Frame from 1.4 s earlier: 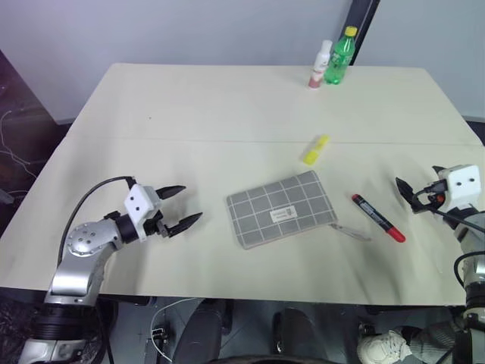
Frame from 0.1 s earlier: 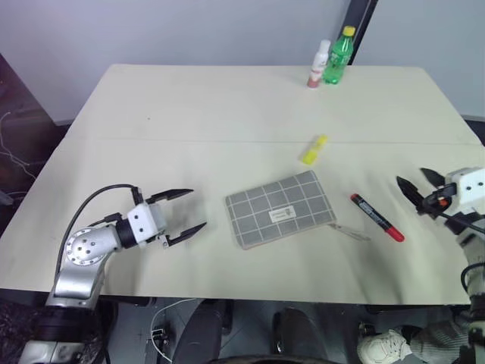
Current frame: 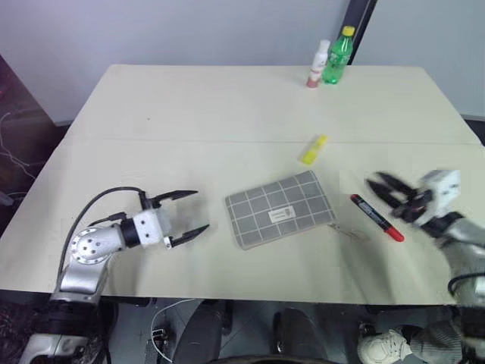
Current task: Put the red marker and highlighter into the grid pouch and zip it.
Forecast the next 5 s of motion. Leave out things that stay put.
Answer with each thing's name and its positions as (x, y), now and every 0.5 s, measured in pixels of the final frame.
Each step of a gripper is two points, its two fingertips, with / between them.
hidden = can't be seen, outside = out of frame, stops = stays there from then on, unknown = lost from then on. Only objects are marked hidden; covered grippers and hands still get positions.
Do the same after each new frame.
gray grid zipper pouch: (281, 209) (280, 206) (278, 202) (277, 194) (272, 191) (267, 189) (275, 187) (274, 183) (267, 177) (270, 168) (277, 175)
red and black marker: (378, 218) hidden hidden hidden hidden (378, 218) (378, 218) (378, 218) (378, 218) (370, 200) (332, 191)
left gripper: (199, 191)/(210, 224) (220, 197)/(225, 220) (241, 202)/(240, 215) (256, 204)/(251, 209) (253, 202)/(248, 206) (251, 199)/(246, 204) (258, 198)/(253, 203) (256, 195)/(252, 200) (248, 187)/(246, 192) (245, 177)/(245, 183) (243, 177)/(245, 184)
right gripper: (365, 179)/(376, 171) (343, 189)/(353, 180) (320, 198)/(331, 188) (306, 203)/(326, 185) (291, 207)/(303, 196) (276, 211)/(281, 207) (249, 216)/(251, 212) (279, 246)/(291, 209) (358, 230)/(386, 214) (373, 213)/(385, 205) (339, 203)/(345, 193)

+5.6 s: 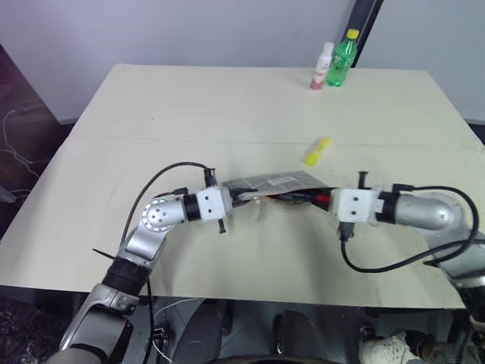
gray grid zipper pouch: (277, 187) (282, 193) (278, 185) (271, 187) (264, 188) (265, 187) (268, 187) (273, 186) (276, 190) (281, 192) (287, 193)
red and black marker: (296, 197) (269, 192) (260, 188) (254, 189) (249, 190) hidden hidden hidden hidden hidden hidden
yellow highlighter: (315, 149) (315, 149) (312, 150) (309, 150) (305, 150) (309, 145) (327, 177) (324, 195) (313, 193) (300, 195) (285, 197)
left gripper: (258, 190)/(255, 197) (249, 190)/(252, 197) (236, 187)/(240, 195) (229, 190)/(232, 198) (221, 193)/(224, 202) (223, 193)/(225, 202) (230, 193)/(232, 201) (235, 194)/(237, 202) (241, 199)/(241, 207) (246, 200)/(244, 209) (248, 200)/(247, 209)
right gripper: (302, 198)/(304, 190) (279, 210)/(291, 174) (282, 191)/(297, 159) (287, 176)/(304, 160) (293, 160)/(312, 160) (301, 156)/(314, 153) (327, 189)/(336, 175) (327, 207)/(334, 191) (315, 203)/(321, 187) (307, 209)/(314, 183) (296, 212)/(306, 175)

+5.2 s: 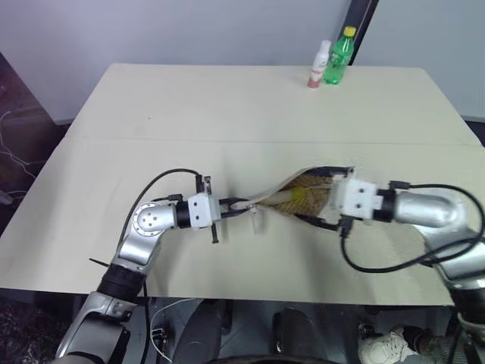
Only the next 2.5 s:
gray grid zipper pouch: (289, 193) (295, 197) (301, 196) (302, 195) (293, 186) (286, 184)
left gripper: (249, 200)/(249, 209) (265, 198)/(261, 205) (278, 193)/(272, 199) (280, 193)/(274, 199) (270, 189)/(264, 195) (251, 170)/(251, 193)
right gripper: (292, 214)/(302, 172) (282, 228)/(297, 198) (267, 233)/(283, 216) (271, 210)/(283, 205) (330, 201)/(336, 198) (345, 207)/(355, 200)

